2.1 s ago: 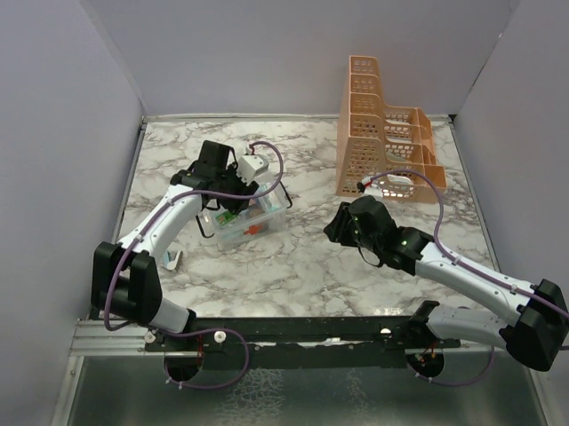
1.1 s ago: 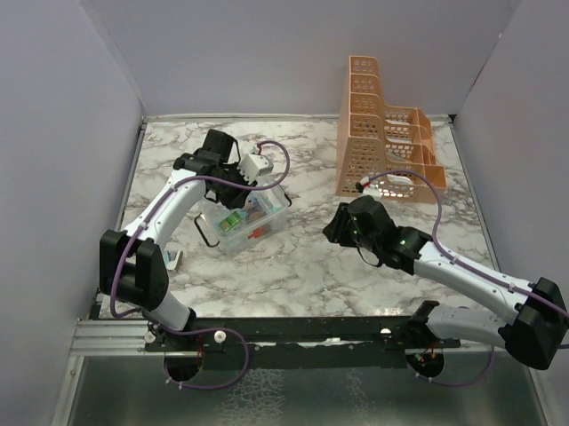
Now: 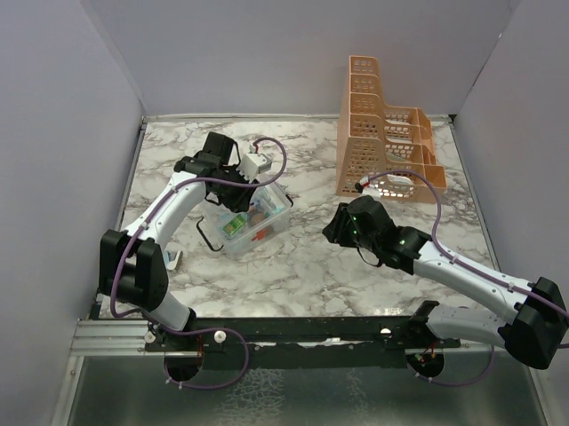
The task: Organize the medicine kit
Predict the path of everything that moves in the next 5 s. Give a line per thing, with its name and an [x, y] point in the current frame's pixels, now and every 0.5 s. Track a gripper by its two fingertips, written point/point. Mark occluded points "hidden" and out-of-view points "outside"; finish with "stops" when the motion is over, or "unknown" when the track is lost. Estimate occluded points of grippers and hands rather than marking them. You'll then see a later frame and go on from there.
clear plastic medicine box with red cross: [247, 218] [247, 218] [247, 218] [248, 218] [255, 218] [261, 218] [266, 218] stops
clear lid with black handle: [390, 234] [390, 234] [390, 234] [390, 234] [390, 234] [390, 234] [390, 234] [386, 235] [375, 237] [353, 249] [343, 250]
robot's left gripper: [243, 203]/[248, 209] [239, 188]/[253, 201] [212, 170]/[234, 178] [193, 215]/[208, 211] [204, 215]/[211, 213] [222, 207]/[230, 207] [219, 203]/[240, 204] [210, 198]/[232, 200] [213, 198]/[234, 200] stops
robot's right gripper: [324, 230]/[334, 231] [324, 230]/[334, 232] [333, 223]/[344, 225] [347, 217]/[360, 220] [350, 221]/[364, 224] [376, 220]/[389, 227] [407, 222]/[424, 235] [397, 215]/[420, 228] [384, 222]/[403, 233] [366, 244]/[384, 253] [353, 243]/[377, 249]

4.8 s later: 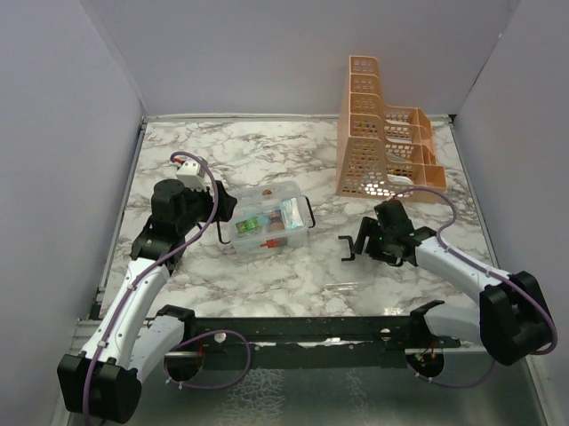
clear lid with black handle: [344, 250] [342, 249] [341, 249] [340, 248] [348, 246] [356, 242] [367, 231] [362, 213] [349, 212] [319, 198] [288, 193]
robot's left gripper: [214, 196]/[235, 199] [213, 196]/[234, 198] [209, 195]/[231, 197] [202, 194]/[227, 195] [208, 197]/[237, 201] [260, 207]/[281, 213] [303, 218]/[323, 225] [315, 229]/[332, 234] [325, 226]/[331, 229] [315, 211]/[320, 212] [271, 202]/[274, 201]
robot's right gripper: [354, 249]/[375, 256] [351, 245]/[375, 248] [346, 247]/[369, 247] [346, 246]/[366, 246] [353, 244]/[370, 247] [364, 241]/[381, 247] [376, 232]/[392, 240] [374, 217]/[387, 227] [359, 217]/[369, 228] [358, 211]/[376, 227] [340, 195]/[363, 201]

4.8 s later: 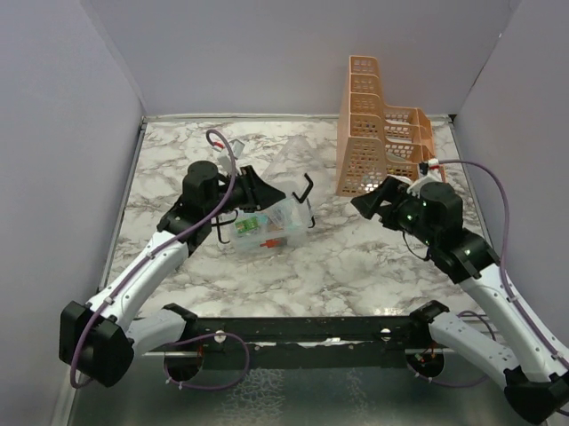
clear lid with black handle: [293, 184] [279, 207] [276, 221] [276, 228] [276, 212] [273, 204] [266, 205] [261, 208] stops
robot's left gripper: [281, 194]/[285, 194] [263, 207]/[265, 206] [259, 206]/[261, 205] [259, 200]/[261, 198] [259, 182]/[261, 180] [253, 175]/[254, 173] [242, 176]/[247, 171] [200, 184]/[224, 173] [206, 214]/[223, 206] [216, 210]/[225, 206] [219, 210]/[234, 203]
robot's right gripper: [353, 200]/[375, 209] [327, 185]/[348, 190] [311, 190]/[329, 193] [314, 204]/[330, 206] [315, 201]/[330, 204] [308, 210]/[323, 211] [299, 208]/[308, 209] stops

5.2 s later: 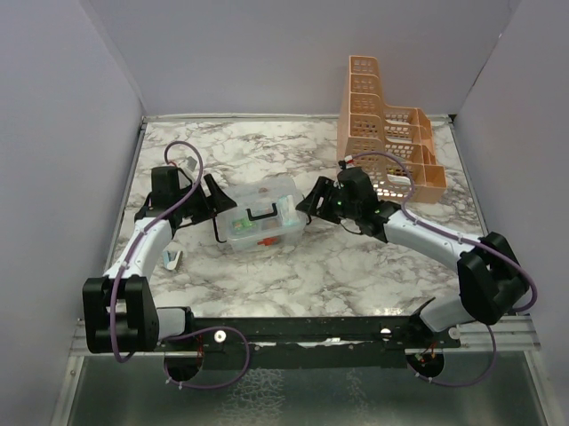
robot's left gripper: [218, 211]/[235, 203] [218, 207]/[236, 199] [227, 202]/[239, 198] [206, 193]/[231, 186] [242, 184]/[271, 192] [257, 192]/[285, 207] [265, 189]/[292, 204] [263, 197]/[290, 209] [264, 198]/[290, 207] stops
robot's right gripper: [299, 206]/[314, 212] [298, 198]/[314, 201] [301, 206]/[308, 208] [302, 206]/[318, 211] [319, 200]/[331, 211] [314, 200]/[322, 216] [311, 205]/[317, 221] [308, 206]/[312, 221] [305, 203]/[310, 212] [302, 207]/[309, 212] [300, 208]/[308, 210]

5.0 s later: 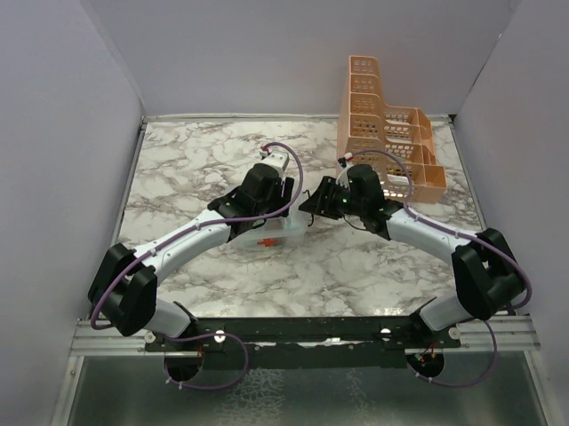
robot's left gripper: [269, 198]/[288, 204] [270, 198]/[289, 203] [270, 198]/[289, 202] [253, 196]/[278, 199] [201, 198]/[230, 189] [207, 218]/[225, 203] [213, 220]/[229, 206] [212, 213]/[230, 201] [216, 224]/[233, 211] [220, 221]/[231, 211] [222, 217]/[229, 212]
robot's right gripper: [300, 208]/[308, 210] [296, 208]/[308, 209] [298, 206]/[307, 206] [293, 205]/[308, 206] [291, 203]/[309, 203] [290, 196]/[311, 194] [271, 197]/[294, 189] [254, 213]/[274, 202] stops

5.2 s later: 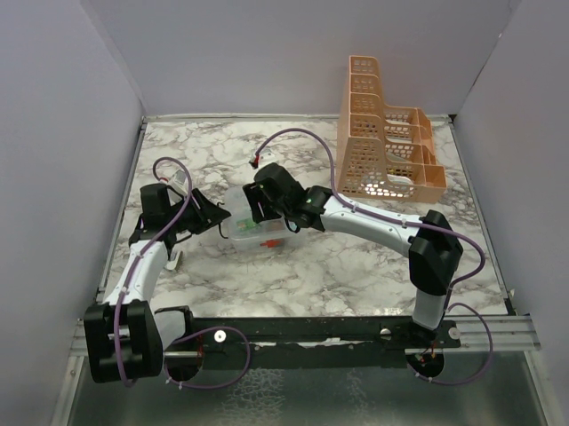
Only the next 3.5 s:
robot's left gripper: [221, 217]/[228, 213] [219, 217]/[225, 214] [220, 217]/[226, 213] [224, 217]/[230, 215] [229, 212]/[231, 211] [219, 210]/[235, 207] [200, 195]/[229, 196] [170, 186]/[205, 188]
robot's right gripper: [253, 211]/[272, 201] [252, 211]/[272, 201] [252, 210]/[271, 201] [252, 210]/[271, 201] [252, 209]/[270, 201] [252, 208]/[270, 201] [300, 204]/[323, 198] [387, 196]/[422, 197]

